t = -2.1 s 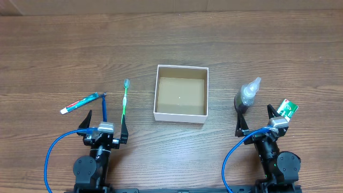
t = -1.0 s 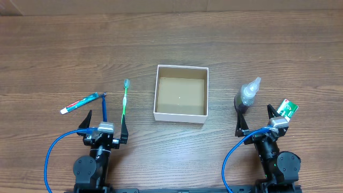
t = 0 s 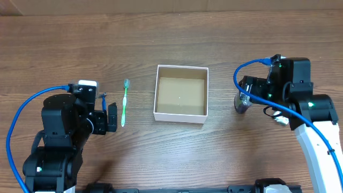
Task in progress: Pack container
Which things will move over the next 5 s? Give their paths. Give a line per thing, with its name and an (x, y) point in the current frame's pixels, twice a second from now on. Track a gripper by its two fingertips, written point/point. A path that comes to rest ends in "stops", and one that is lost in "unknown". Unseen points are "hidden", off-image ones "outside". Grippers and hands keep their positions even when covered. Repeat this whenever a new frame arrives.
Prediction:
clear pump bottle with dark liquid: (247, 96) (246, 96) (238, 87) (224, 70) (179, 78) (168, 80) stops
green soap packet: (285, 112) hidden hidden hidden (285, 112) (285, 112) (285, 112) (285, 112) (285, 112) (266, 95) (217, 79)
robot's right gripper: (240, 85)/(268, 89) (235, 89)/(261, 92) (241, 92)/(252, 93) (237, 67)/(250, 67) (167, 77)/(178, 75) (158, 81)/(184, 77) (299, 61)/(322, 86) (278, 105)/(296, 123) (278, 109)/(290, 119) (275, 111)/(284, 119) (197, 79)/(210, 77)

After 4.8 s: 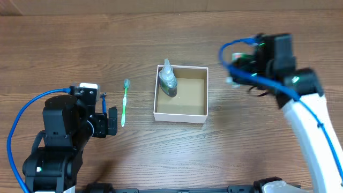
green soap packet: (237, 69) (195, 90) (194, 94) stops
green toothbrush: (125, 102) (125, 102) (125, 102) (125, 102) (125, 102) (125, 102) (130, 96) (163, 74) (177, 91) (188, 104) (188, 104)
robot's left gripper: (82, 106)/(115, 109) (82, 106)/(115, 109) (82, 106)/(115, 109) (90, 93)/(121, 95) (117, 101)/(140, 101) (117, 102)/(132, 102) (122, 105)/(123, 105) (180, 75)/(181, 76) (176, 92)/(188, 100) (73, 85)/(103, 74) (98, 112)/(121, 104)
robot's right gripper: (232, 69)/(245, 71) (187, 91)/(201, 89) (243, 51)/(270, 62) (262, 100)/(289, 113) (256, 102)/(283, 114) stops

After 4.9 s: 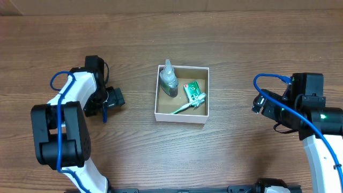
blue razor: (104, 107) (107, 106) hidden hidden (178, 102) stops
teal toothpaste tube: hidden hidden hidden (80, 103) (80, 103) (80, 103) (79, 105) (79, 106) (79, 109) (92, 72) (149, 80)
robot's left gripper: (96, 114)/(119, 105) (107, 110)/(112, 108) (118, 97)/(118, 96) (184, 99)/(185, 99) (88, 73)/(121, 65) (79, 111)/(84, 86) (79, 119)/(82, 98) (75, 117)/(76, 95) (76, 111)/(76, 107) (78, 74)/(78, 74) (197, 81)/(197, 81)

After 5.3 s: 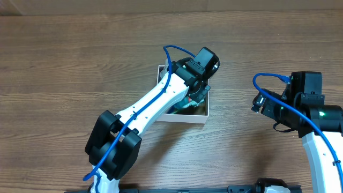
robot's left gripper: (192, 88)/(196, 91) (110, 39)/(144, 41) (66, 53)/(98, 43) (74, 111)/(106, 106) (82, 148)/(112, 143) (82, 149)/(112, 143) (82, 149)/(112, 143) (82, 149)/(112, 143) (81, 146)/(112, 141) (85, 108)/(118, 111) (91, 112)/(121, 116)
robot's right gripper: (255, 101)/(281, 113) (262, 64)/(290, 72) (252, 60)/(281, 63) (264, 112)/(294, 117) (258, 130)/(284, 140) (256, 122)/(284, 126) (241, 110)/(269, 106) stops

